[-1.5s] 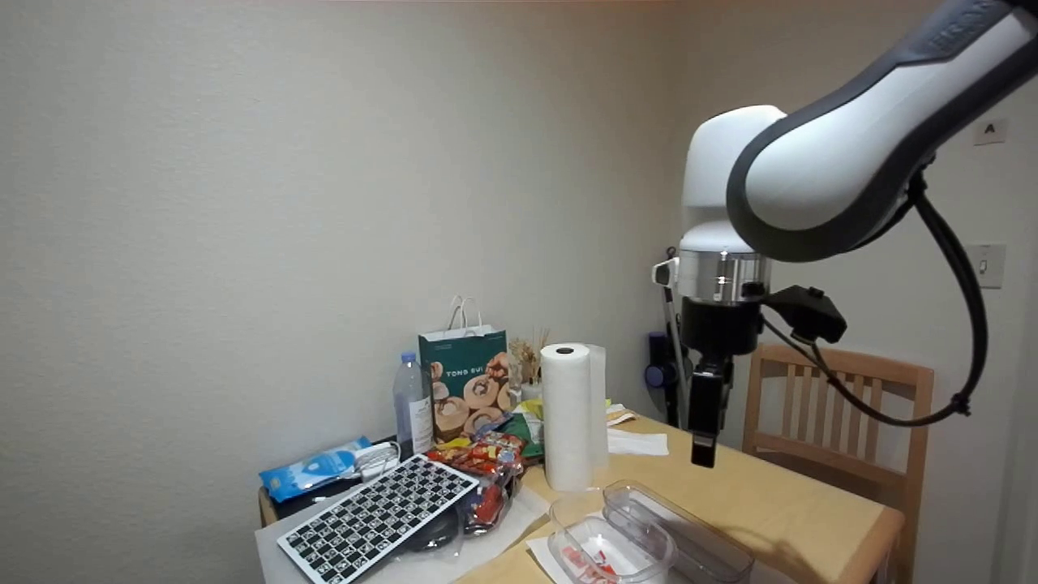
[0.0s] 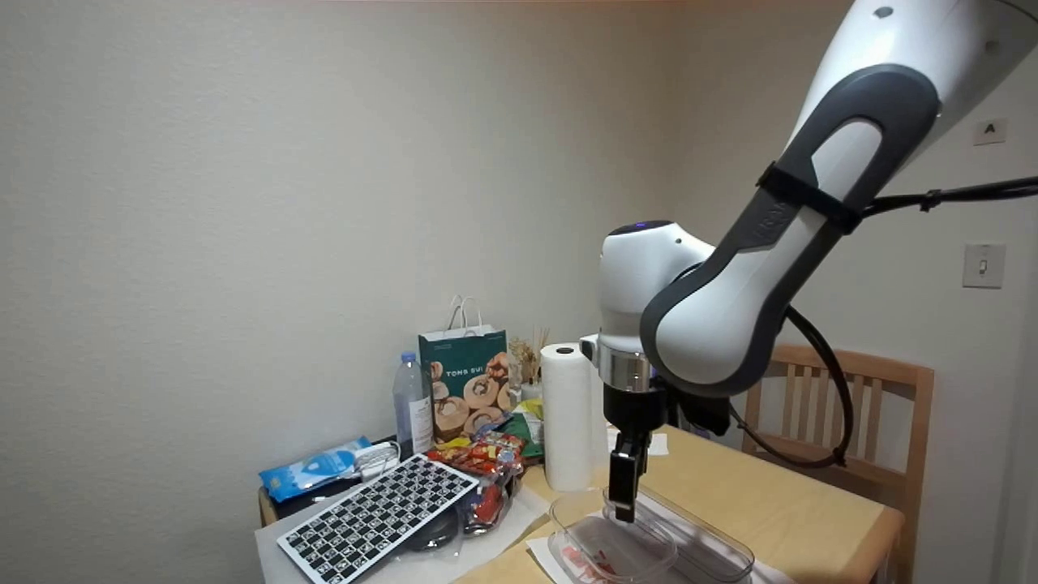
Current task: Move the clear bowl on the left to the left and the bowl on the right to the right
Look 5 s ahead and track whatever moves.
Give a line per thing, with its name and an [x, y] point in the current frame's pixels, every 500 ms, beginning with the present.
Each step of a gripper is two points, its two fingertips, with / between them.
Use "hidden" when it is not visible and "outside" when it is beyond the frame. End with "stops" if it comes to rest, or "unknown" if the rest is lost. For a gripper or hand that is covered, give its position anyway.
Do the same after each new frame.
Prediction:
square clear plastic bowl: [610, 548] [610, 548] [610, 548] [610, 548] [610, 548] [609, 548] [594, 549] [580, 551] [563, 566] [548, 581] hidden
gripper: [639, 472]/[626, 517] [642, 489]/[616, 533] [640, 496]/[611, 542] [623, 513]/[589, 556] [600, 525]/[564, 565] [594, 548]/[568, 579] [584, 577]/outside [570, 575]/[566, 579] outside outside outside

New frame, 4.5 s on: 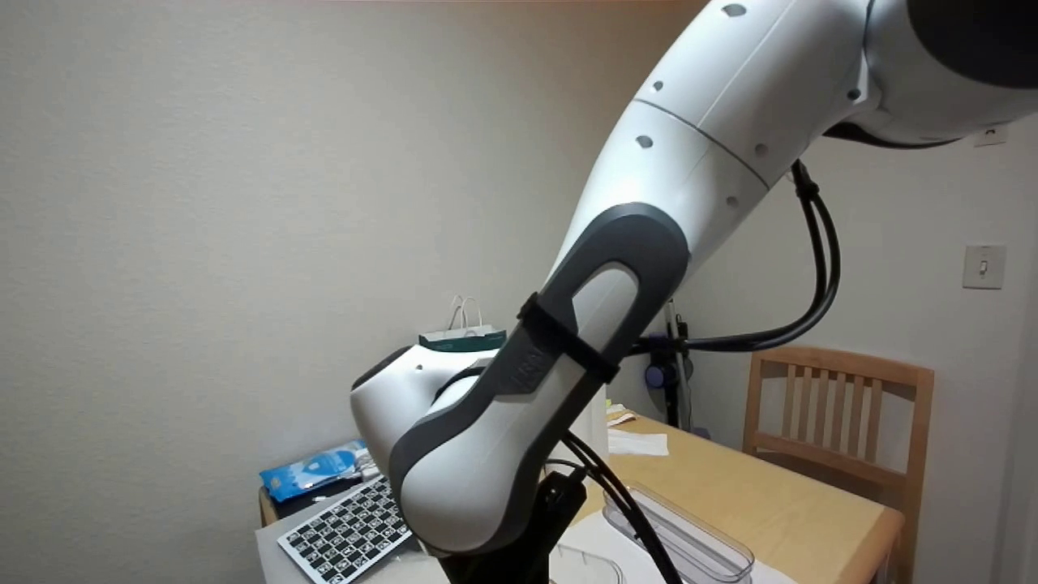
gripper: outside outside outside outside [515, 498]/[468, 549] [584, 399]/[559, 444] [698, 440]/[673, 482] [698, 440]/[673, 482] [702, 457]/[679, 504] [656, 495]/[631, 547] [647, 489]/[617, 541]

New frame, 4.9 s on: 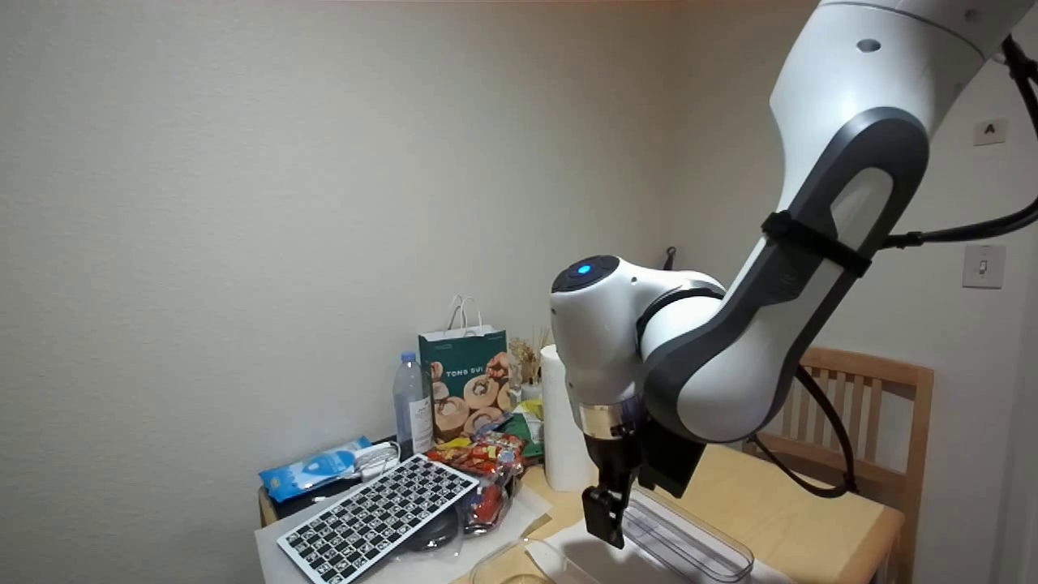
gripper: [647, 488]/[617, 540] [639, 518]/[602, 570] [640, 578]/outside outside outside outside outside [581, 493]/[543, 543] [664, 406]/[637, 450] [763, 426]/[731, 471] [750, 456]/[719, 501]

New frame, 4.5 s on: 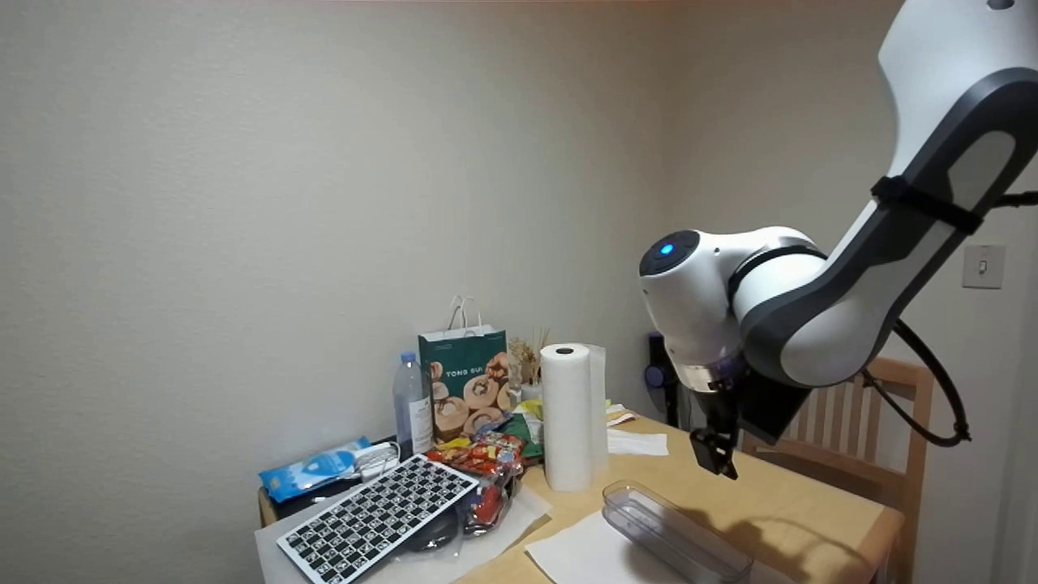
long clear plastic bowl: [675, 534] [675, 534] [675, 534] [675, 534] [678, 534] [674, 532] [683, 520] [716, 500] [737, 499] [719, 511] [683, 519]
white paper towel sheet: [657, 565] [657, 565] [657, 565] [657, 565] [660, 566] [657, 566] [671, 556] [695, 538] [696, 537] [679, 545] [642, 553]
gripper: [763, 426]/[731, 471] [752, 451]/[720, 496] [730, 481]/[701, 523] [728, 496]/[699, 538] [714, 521]/[696, 550] [707, 525]/[702, 533] [709, 517]/[705, 521] [751, 480]/[749, 482] [773, 477]/[771, 479] [750, 497]/[748, 499] [712, 503]/[710, 505]

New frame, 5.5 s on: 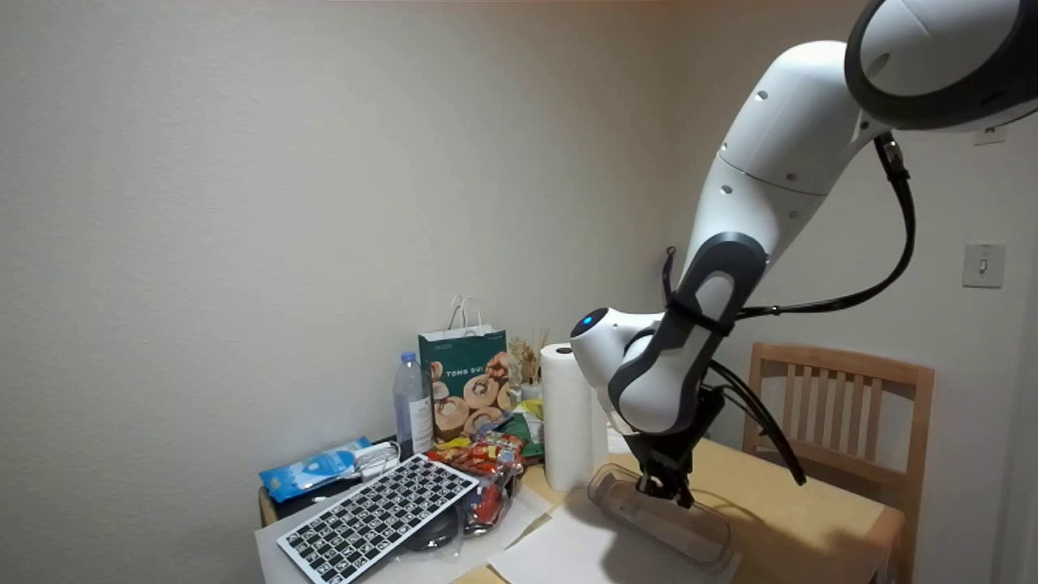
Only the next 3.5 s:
long clear plastic bowl: [659, 516] [698, 452] [747, 449] [753, 456] [742, 466] [732, 476] [735, 480] [738, 483]
gripper: [688, 501]/[686, 504] [720, 430]/[718, 433] [774, 419]/[773, 422] [787, 446]/[786, 448] [769, 451]/[768, 454] [758, 464]/[757, 466] [765, 466]/[762, 475] [774, 456]/[763, 484]

